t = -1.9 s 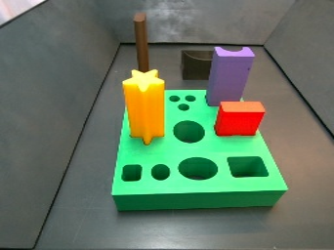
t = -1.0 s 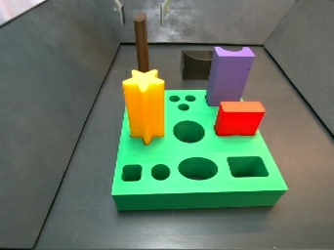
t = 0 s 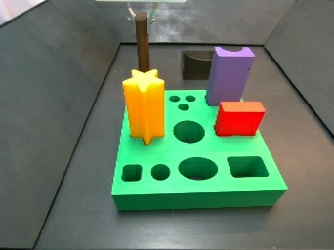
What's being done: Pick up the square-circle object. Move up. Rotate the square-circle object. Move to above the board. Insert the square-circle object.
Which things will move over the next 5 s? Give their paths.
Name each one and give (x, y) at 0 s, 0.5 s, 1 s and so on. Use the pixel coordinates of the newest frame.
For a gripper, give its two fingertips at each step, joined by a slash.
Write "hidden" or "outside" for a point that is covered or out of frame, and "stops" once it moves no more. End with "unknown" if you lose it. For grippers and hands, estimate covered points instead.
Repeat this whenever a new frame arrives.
brown square-circle two-pronged peg: (143, 44) (143, 37) (143, 29) (143, 19) (146, 9) (144, 30) (146, 45) stops
gripper: (152, 34)/(137, 34) (151, 31)/(136, 31) (151, 19)/(135, 19) outside outside (154, 16)/(138, 16) (162, 35)/(134, 34) (165, 17)/(130, 17) (164, 3)/(128, 2) (162, 4)/(131, 0) (158, 6)/outside

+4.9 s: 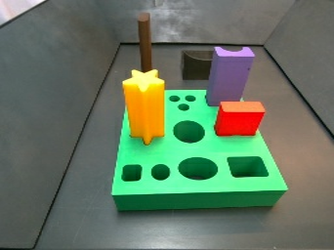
brown square-circle two-pronged peg: (145, 45) (145, 45) (145, 45) (145, 45) (145, 45) (144, 39) (141, 22) (143, 8) (151, 4) (160, 1) (159, 0)
gripper: (159, 6)/outside (154, 7)/outside (147, 7)/outside (144, 15)/(146, 5) (146, 41)/(147, 29) (146, 31)/(146, 26) (142, 4)/(141, 0) outside outside outside outside

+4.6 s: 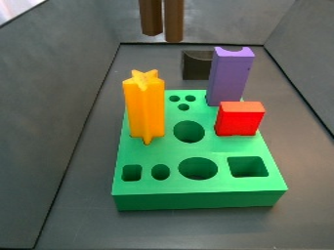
brown square-circle two-pronged peg: (161, 0) (158, 0) (155, 0) (148, 12) (136, 43) (132, 73) (131, 102) (134, 120) (149, 121) (148, 129) (143, 140)
gripper: outside outside outside outside (160, 1)/(113, 1) (151, 71)/(109, 74) (152, 112)/(116, 113) (154, 116)/(118, 117) (171, 116)/(136, 117) (167, 132)/(135, 131) (163, 138)/(132, 137)

